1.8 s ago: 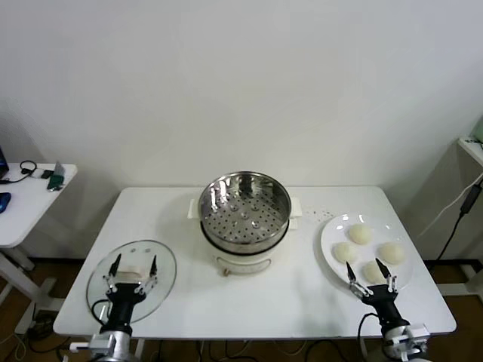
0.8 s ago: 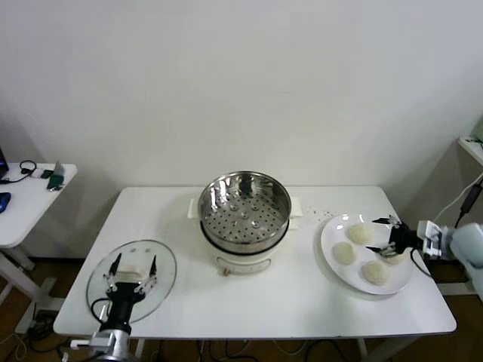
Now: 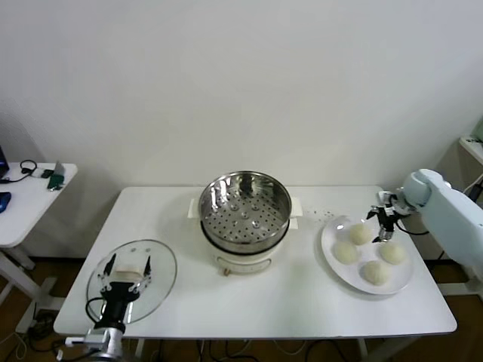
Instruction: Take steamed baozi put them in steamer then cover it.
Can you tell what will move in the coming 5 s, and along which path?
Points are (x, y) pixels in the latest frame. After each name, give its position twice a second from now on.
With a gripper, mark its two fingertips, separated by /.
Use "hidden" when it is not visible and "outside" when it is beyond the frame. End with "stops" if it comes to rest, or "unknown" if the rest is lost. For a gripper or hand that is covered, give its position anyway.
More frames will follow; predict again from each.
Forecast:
white baozi: (360, 234) (360, 234) (360, 234) (361, 231) (355, 202) (312, 157) (266, 170) (249, 191) (245, 197) (245, 200) (244, 201)
robot's right gripper: (365, 220)/(371, 242) (360, 222)/(366, 244) (358, 224)/(365, 245) (360, 220)/(366, 240) (341, 178)/(352, 197) (286, 151)/(305, 167) (247, 174)/(271, 181) (235, 193)/(259, 196) (232, 201)/(258, 203) (239, 189)/(265, 192) (279, 169)/(300, 187)

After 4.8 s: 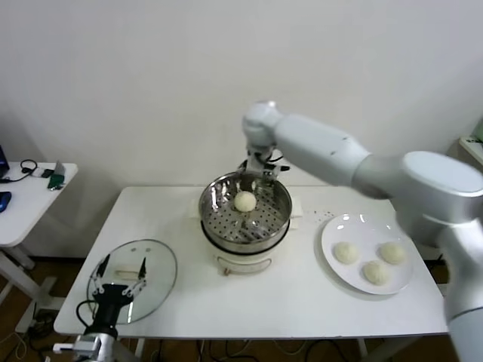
white baozi: (345, 253) (345, 253) (345, 253) (345, 253) (345, 250) (346, 246) (338, 220) (302, 179) (249, 183) (231, 209) (229, 220)
robot's left gripper: (109, 255)/(144, 258) (111, 255)/(146, 258) (109, 257)/(144, 260) (109, 261)/(144, 264) (108, 262)/(143, 265) (109, 262)/(144, 265) (112, 261)/(147, 265) (118, 257)/(154, 262) stops
robot's right gripper: (256, 173)/(281, 185) (320, 184)/(334, 208) (347, 224)/(356, 248) (345, 239)/(352, 263) (343, 243)/(350, 265) (344, 240)/(349, 259) (336, 198)/(338, 217) (290, 163)/(291, 183) (240, 183)/(242, 203) (231, 206)/(234, 227) (230, 209)/(233, 233)

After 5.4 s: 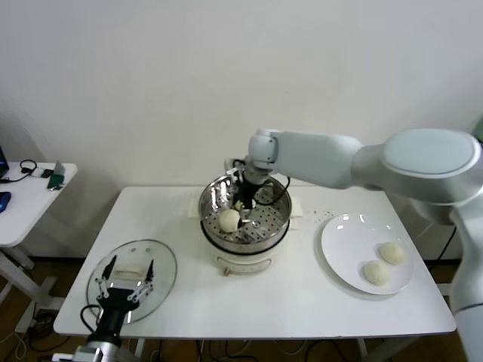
white baozi: (376, 272) (376, 272) (376, 272) (376, 272) (376, 272) (376, 272) (374, 265) (359, 235) (327, 198) (299, 210) (271, 221)
robot's right gripper: (241, 200)/(246, 223) (303, 190)/(310, 215) (360, 227)/(369, 253) (378, 254)/(386, 281) (372, 259)/(381, 284) (373, 263)/(381, 285) (371, 258)/(379, 280) (350, 216)/(363, 236) (307, 184)/(328, 199) (258, 195)/(283, 201) (245, 225)/(270, 225)

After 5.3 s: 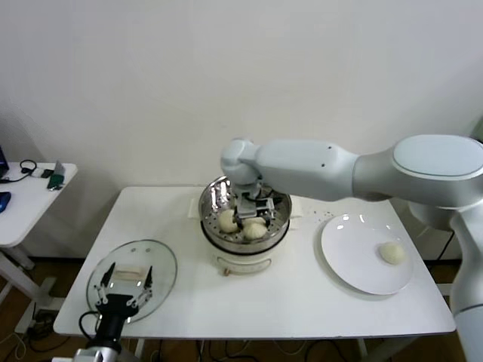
white baozi: (392, 253) (392, 253) (392, 253) (392, 253) (392, 253) (392, 253) (392, 253) (392, 253) (391, 249) (368, 213) (328, 183)
robot's left gripper: (114, 263)/(150, 266) (113, 263)/(149, 267) (114, 261)/(150, 264) (113, 259)/(149, 263) (112, 257)/(149, 261) (114, 261)/(151, 265) (115, 261)/(152, 265) (114, 262)/(151, 266) (114, 262)/(151, 266) (121, 264)/(159, 268) (128, 262)/(165, 268)
robot's right gripper: (244, 231)/(269, 229) (241, 230)/(270, 228) (256, 201)/(285, 206) (314, 181)/(333, 203) (366, 206)/(375, 231) (388, 231)/(396, 256) (390, 239)/(399, 264) (389, 242)/(398, 265) (389, 241)/(396, 262) (364, 203)/(368, 223) (323, 175)/(326, 194)

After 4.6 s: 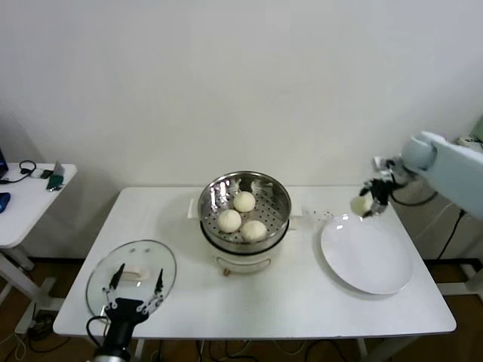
white baozi: (362, 204) (319, 183) (278, 185) (269, 204) (266, 210) stops
robot's left gripper: (123, 264)/(161, 269) (129, 261)/(165, 267) (126, 261)/(163, 266) (122, 262)/(159, 267) (122, 264)/(159, 269) (123, 262)/(159, 268) (122, 258)/(159, 264) (120, 251)/(157, 257) (115, 250)/(152, 259) (118, 252)/(144, 270) (130, 263)/(140, 282)
robot's right gripper: (357, 195)/(361, 215) (313, 173)/(316, 192) (277, 179)/(280, 199) (270, 197)/(274, 216) (267, 200)/(272, 222) (270, 189)/(275, 211) (276, 161)/(276, 186) (299, 152)/(287, 176) (333, 163)/(311, 180) (363, 207)/(337, 215) (376, 234)/(348, 240)

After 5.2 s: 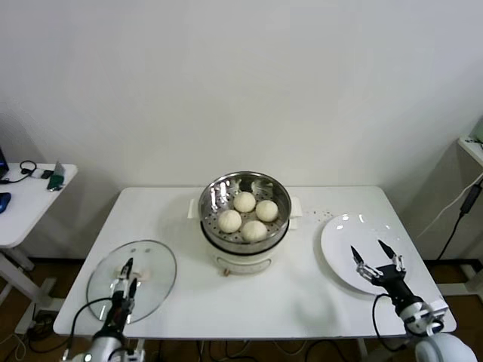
round glass lid: (131, 281) (131, 281) (131, 281) (130, 278) (126, 272) (114, 251) (130, 221) (179, 205) (225, 200) (246, 206) (246, 208)
robot's left gripper: (134, 260)/(139, 279) (127, 252)/(128, 271) (129, 245)/(131, 264) (133, 247)/(135, 259) (133, 247)/(133, 249) (111, 224)/(112, 225) (125, 189)/(126, 191) (173, 174)/(174, 177) (228, 170)/(228, 172) (247, 176)/(248, 178) (249, 178)/(249, 180)
robot's right gripper: (380, 240)/(352, 245) (387, 245)/(359, 250) (389, 248)/(360, 254) (388, 251)/(360, 256) (388, 249)/(360, 254) (386, 244)/(358, 251) (376, 234)/(349, 241) (372, 229)/(345, 236) (377, 230)/(350, 236) stops

